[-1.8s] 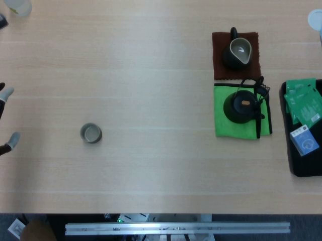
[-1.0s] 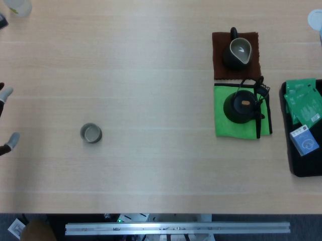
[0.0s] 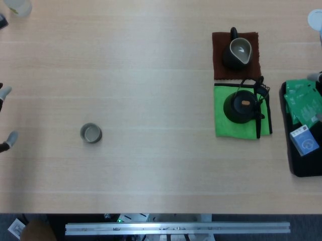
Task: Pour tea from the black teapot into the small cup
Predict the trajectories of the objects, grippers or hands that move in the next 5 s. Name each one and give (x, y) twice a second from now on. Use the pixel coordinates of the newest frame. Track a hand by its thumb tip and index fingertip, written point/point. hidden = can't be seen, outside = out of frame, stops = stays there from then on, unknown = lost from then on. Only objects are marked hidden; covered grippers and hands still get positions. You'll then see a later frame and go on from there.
left robot hand: (15, 133)/(10, 88) (16, 134)/(10, 89) (16, 135)/(10, 90) (16, 136)/(10, 91) (15, 136)/(8, 92) (14, 137)/(7, 92) (14, 137)/(9, 93) (13, 139)/(7, 95) (13, 140)/(7, 95) (13, 141)/(7, 97) (14, 142)/(8, 98)
right robot hand: (317, 116)/(308, 77) (303, 110)/(292, 73) (288, 104)/(276, 69) (275, 98)/(261, 66) (266, 93)/(251, 63) (260, 90)/(242, 63) (265, 100)/(245, 73) (269, 94)/(250, 68) (268, 90)/(250, 63) (255, 93)/(233, 69) (257, 103)/(233, 79)

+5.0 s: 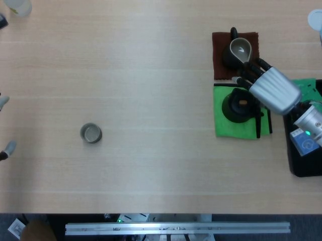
black teapot: (240, 105) (240, 107) (240, 107) (240, 107) (240, 107) (234, 107) (233, 108) (234, 108) (235, 109) (240, 109) (240, 106)
left robot hand: (14, 142)/(8, 98) (12, 143)/(6, 99) (10, 145)/(4, 100) (7, 147)/(1, 103) (6, 149)/(0, 104) (4, 148)/(0, 104) (1, 148)/(0, 104) (0, 149)/(0, 104) outside outside outside
right robot hand: (257, 103)/(233, 79) (256, 108)/(232, 85) (252, 120)/(227, 99) (248, 129)/(223, 108) (249, 126)/(224, 105) (239, 126)/(212, 103) (230, 128)/(203, 104) (227, 129)/(201, 105) (231, 131)/(204, 108) (238, 130)/(212, 107) (233, 123)/(208, 99)

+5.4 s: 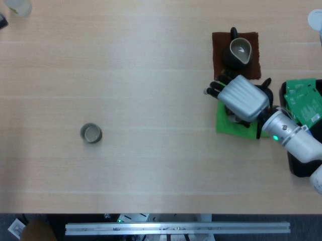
black teapot: (241, 104) (241, 99) (241, 99) (241, 99) (241, 99) (242, 100) (246, 103) stops
right robot hand: (229, 117)/(205, 92) (226, 101)/(208, 77) (232, 104)/(214, 79) (240, 105)/(219, 78) (249, 100)/(230, 72) (246, 103)/(226, 76) (252, 108)/(232, 80) (260, 109)/(238, 78) (264, 110)/(236, 76) (263, 116)/(231, 82) (259, 117)/(227, 85)

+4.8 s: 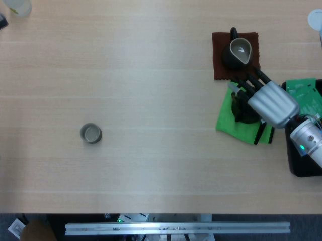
right robot hand: (262, 118)/(229, 85) (255, 116)/(223, 85) (243, 117)/(211, 86) (241, 116)/(208, 84) (237, 116)/(211, 73) (237, 113)/(213, 68) (242, 118)/(219, 71) (253, 134)/(226, 87) (263, 138)/(239, 108) (268, 142)/(248, 116) (267, 145)/(247, 119)

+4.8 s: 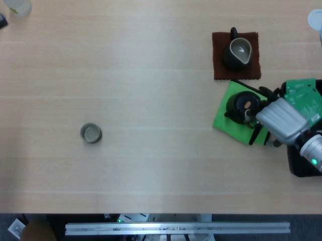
black teapot: (244, 108) (244, 108) (244, 109) (245, 109) (245, 110) (245, 110) (245, 113) (245, 113) (245, 107) (247, 102) (253, 93)
right robot hand: (267, 143)/(247, 118) (268, 147)/(248, 122) (270, 149)/(250, 124) (271, 151)/(251, 125) (266, 149)/(253, 130) (261, 141)/(255, 126) (257, 133)/(255, 119) (247, 126)/(254, 109) (237, 117)/(253, 100) (239, 104)/(253, 93) (247, 94)/(257, 86)

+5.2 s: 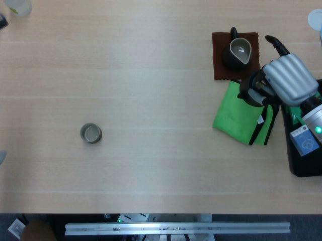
black teapot: (257, 89) (264, 86) (266, 88) (265, 89) (266, 90) (267, 90) stops
small grey cup: (91, 133) (91, 133) (91, 133) (91, 133) (91, 133) (91, 133) (91, 133) (94, 132) (107, 128) (133, 127) (146, 129)
left robot hand: (4, 152)/(0, 106) (9, 148)/(6, 102) (48, 152)/(58, 111) (60, 150)/(72, 115) (75, 150)/(86, 117) (84, 147)/(93, 118) (87, 147)/(96, 122) (91, 144)/(98, 122) (104, 139)/(112, 117) (129, 138)/(139, 117) (143, 139)/(152, 119)
right robot hand: (249, 91)/(258, 84) (255, 89)/(264, 83) (257, 90)/(265, 84) (256, 92)/(264, 86) (257, 92)/(264, 86) (259, 92)/(266, 86) (260, 93)/(267, 86) (260, 93)/(268, 86) stops

